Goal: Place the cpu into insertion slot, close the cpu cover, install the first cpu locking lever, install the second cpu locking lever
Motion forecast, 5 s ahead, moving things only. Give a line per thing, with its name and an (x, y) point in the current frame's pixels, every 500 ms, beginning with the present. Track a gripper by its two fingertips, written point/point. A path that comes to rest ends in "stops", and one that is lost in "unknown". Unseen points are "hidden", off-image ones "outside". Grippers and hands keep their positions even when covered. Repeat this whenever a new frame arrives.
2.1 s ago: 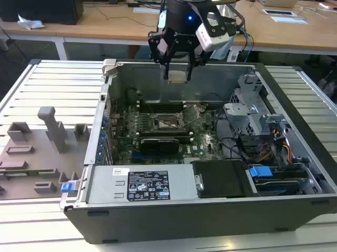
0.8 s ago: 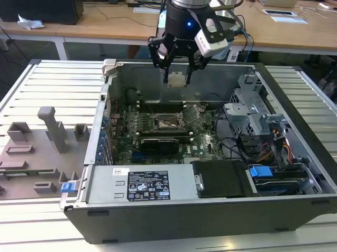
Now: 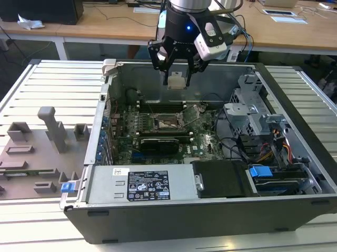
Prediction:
silver square CPU: (176, 82) (176, 83) (176, 84) (176, 85) (176, 86) (176, 87) (176, 89) (176, 91) (175, 94) (175, 97) (174, 99)
gripper: (185, 85)/(167, 84) (185, 86)/(167, 85) (185, 87)/(167, 86) (185, 87)/(167, 87) (185, 88)/(167, 88) (185, 89)/(167, 89) (184, 91)/(167, 90) (184, 92)/(166, 91) (184, 94)/(166, 93) (183, 98)/(166, 97) (182, 100)/(166, 100)

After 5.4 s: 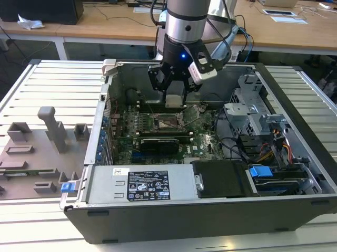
gripper: (182, 102)/(165, 102) (181, 104)/(165, 103) (181, 105)/(165, 105) (181, 107)/(165, 107) (181, 107)/(165, 107) (181, 108)/(165, 107) (181, 108)/(165, 107) stops

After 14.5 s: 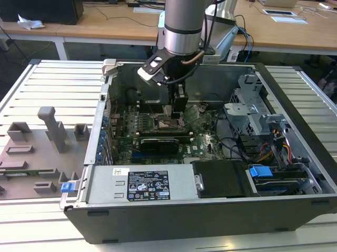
silver square CPU: (172, 111) (171, 113) (171, 114) (170, 115) (170, 117) (169, 118) (168, 119) (167, 120) stops
gripper: (175, 118)/(172, 107) (174, 119)/(173, 108) (173, 122)/(172, 111) (172, 123)/(171, 112) (171, 123)/(170, 112) (170, 124)/(169, 114) (169, 125)/(168, 115) (169, 127)/(168, 117) stops

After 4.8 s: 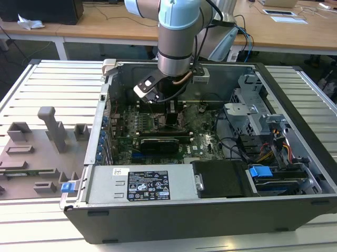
gripper: (169, 128)/(168, 118) (169, 129)/(168, 116) (169, 123)/(168, 110) (169, 117)/(169, 110) (169, 112)/(169, 111) (170, 105)/(170, 105) (170, 100)/(170, 100) (171, 96)/(171, 96) (171, 95)/(171, 95) (171, 95)/(171, 95) (174, 96)/(174, 95)

